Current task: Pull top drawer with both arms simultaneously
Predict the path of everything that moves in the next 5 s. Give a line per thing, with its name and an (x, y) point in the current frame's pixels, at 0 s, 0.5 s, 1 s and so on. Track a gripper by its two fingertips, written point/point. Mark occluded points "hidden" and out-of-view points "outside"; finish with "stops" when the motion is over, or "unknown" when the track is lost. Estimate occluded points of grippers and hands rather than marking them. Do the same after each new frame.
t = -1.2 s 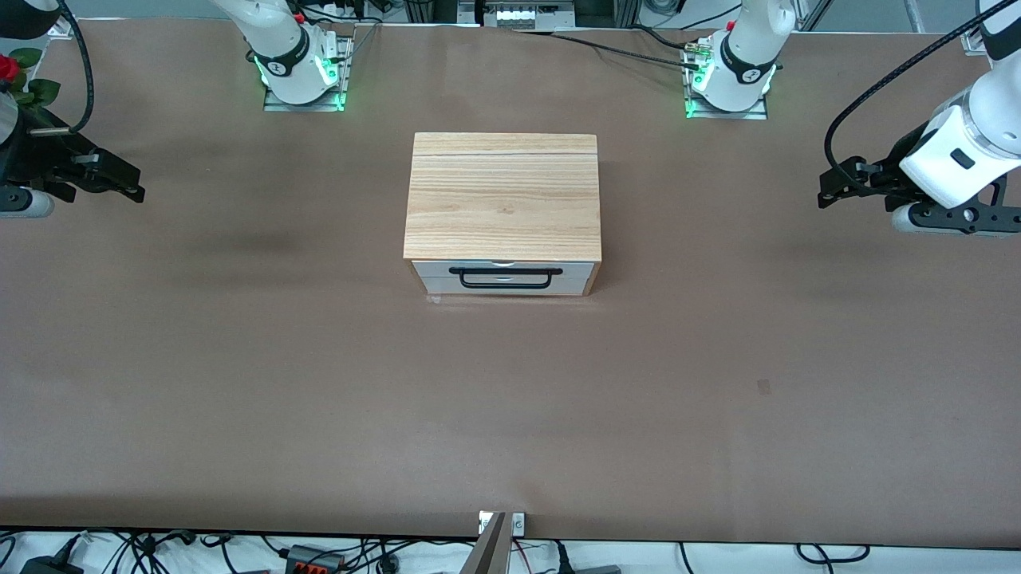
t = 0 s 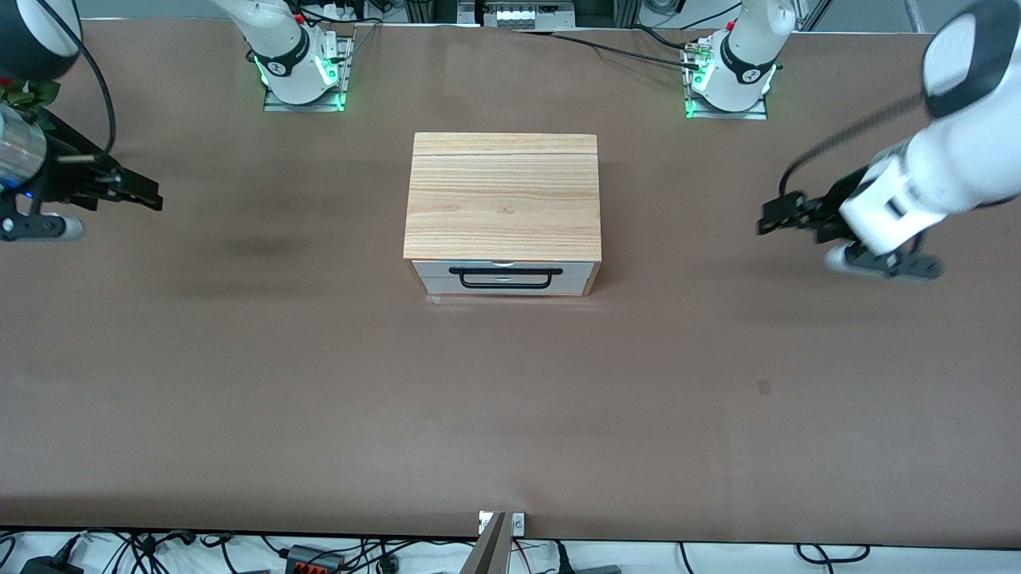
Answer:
white-fronted wooden drawer with black handle: (503, 218) (503, 218) (503, 218) (503, 218) (503, 218) (503, 218) (503, 218) (503, 220) (503, 226) (503, 238) (503, 253)
robot's left gripper: (757, 231)/(809, 240) (691, 271)/(731, 278) (613, 294)/(637, 297) (551, 287)/(569, 291) (533, 286)/(544, 291) (524, 280)/(532, 284) (524, 277)/(527, 280) (524, 278)/(526, 280) (522, 287)/(523, 288) (522, 301)/(523, 302) (522, 316)/(523, 317)
robot's right gripper: (99, 205)/(158, 205) (232, 235)/(267, 232) (346, 272)/(360, 264) (435, 302)/(437, 289) (468, 297)/(473, 284) (476, 285)/(477, 279) (477, 282)/(477, 279) (476, 283)/(477, 279) (476, 292)/(476, 288) (475, 306)/(476, 302) (475, 321)/(475, 317)

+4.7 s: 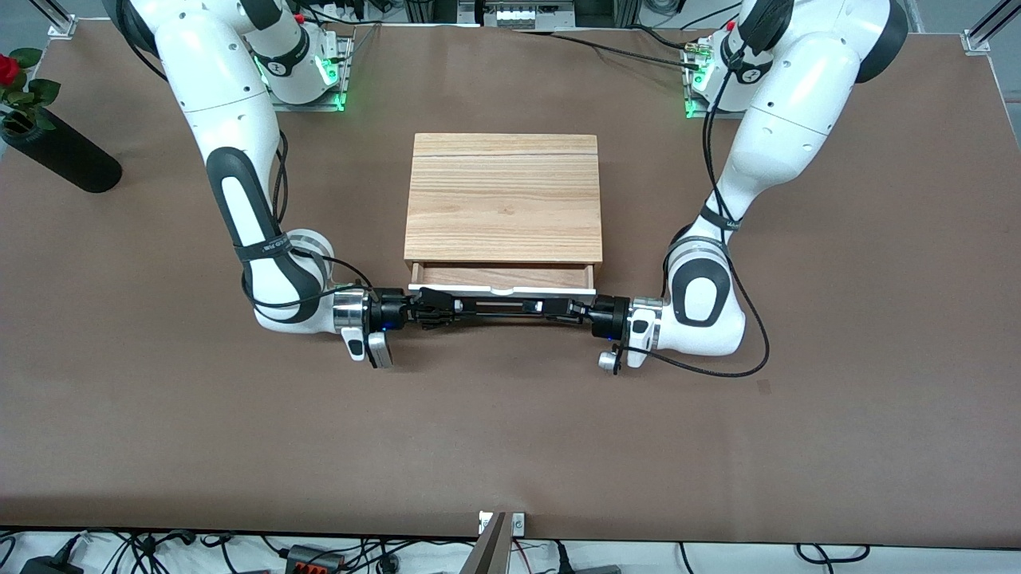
white-fronted wooden drawer with black handle: (503, 244) (503, 260) (507, 269) stops
robot's left gripper: (522, 306)/(522, 307) (522, 323)/(523, 323) (531, 333)/(533, 334) (563, 360)/(571, 365) (570, 361)/(587, 372) (632, 354)/(662, 371) (712, 333)/(755, 356) (813, 287)/(868, 310) (831, 253)/(892, 273) (811, 215)/(870, 234) (809, 207)/(867, 225)
robot's right gripper: (475, 311)/(475, 307) (475, 327)/(475, 323) (461, 340)/(462, 333) (447, 341)/(449, 322) (424, 328)/(436, 308) (335, 326)/(367, 303) (166, 282)/(225, 264) (90, 219)/(153, 209) (102, 197)/(162, 197) (80, 192)/(141, 194) (84, 197)/(145, 198)

